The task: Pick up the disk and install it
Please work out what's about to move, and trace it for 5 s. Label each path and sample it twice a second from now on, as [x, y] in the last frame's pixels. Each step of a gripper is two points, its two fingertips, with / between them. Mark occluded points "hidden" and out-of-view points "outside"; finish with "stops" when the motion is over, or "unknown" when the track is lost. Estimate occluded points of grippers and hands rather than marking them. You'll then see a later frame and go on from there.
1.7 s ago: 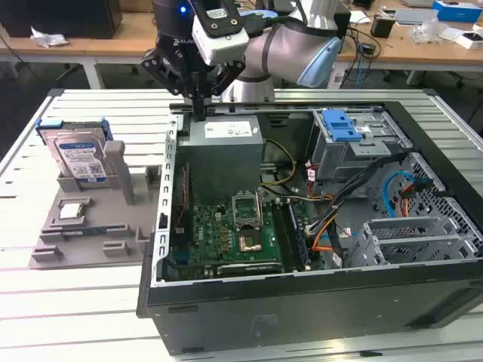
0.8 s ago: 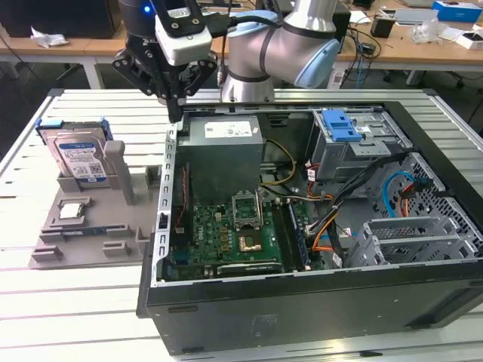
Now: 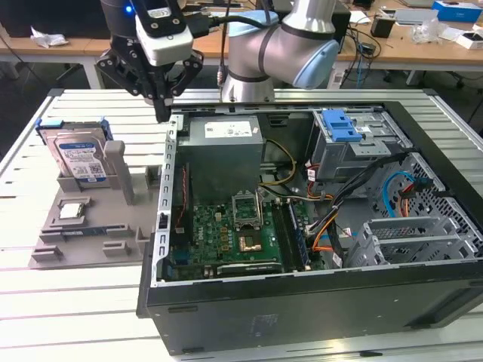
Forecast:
gripper: [170, 119]/[170, 119] [161, 119]/[160, 119] [151, 119]/[151, 119] [137, 119]/[137, 119] [127, 119]/[126, 119] [118, 120]/[118, 120] [110, 120]/[110, 120] [99, 120]/[99, 120] [88, 120]/[87, 120] [79, 120]/[79, 120] [72, 120]/[71, 120]

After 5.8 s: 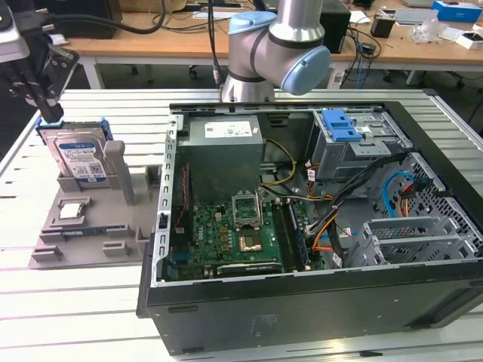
gripper: [59, 119]/[59, 119] [51, 118]/[51, 118] [44, 117]/[44, 117] stops

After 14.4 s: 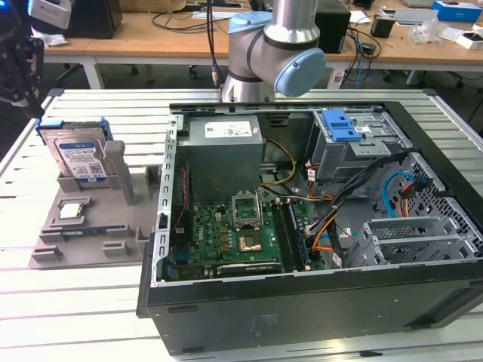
gripper: [37, 116]/[37, 116] [37, 116]/[37, 116] [37, 116]/[37, 116] [37, 116]/[37, 116] [36, 116]/[36, 116] [36, 116]/[36, 116] [36, 116]/[36, 116] [38, 113]/[34, 119] [40, 108]/[31, 123] stops

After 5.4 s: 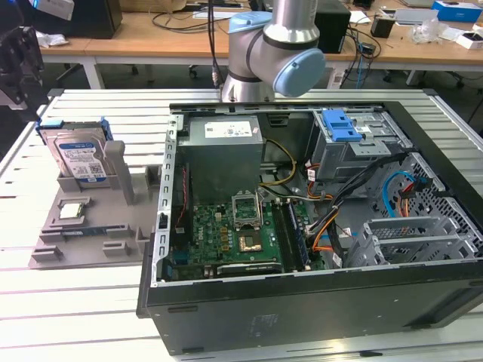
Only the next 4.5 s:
gripper: [43, 104]/[34, 119] [44, 101]/[36, 116] [46, 99]/[37, 114] [47, 97]/[39, 112] [49, 95]/[41, 109] [50, 94]/[42, 108] [50, 93]/[43, 107] [52, 93]/[44, 107] [53, 96]/[45, 109] [55, 99]/[47, 113]

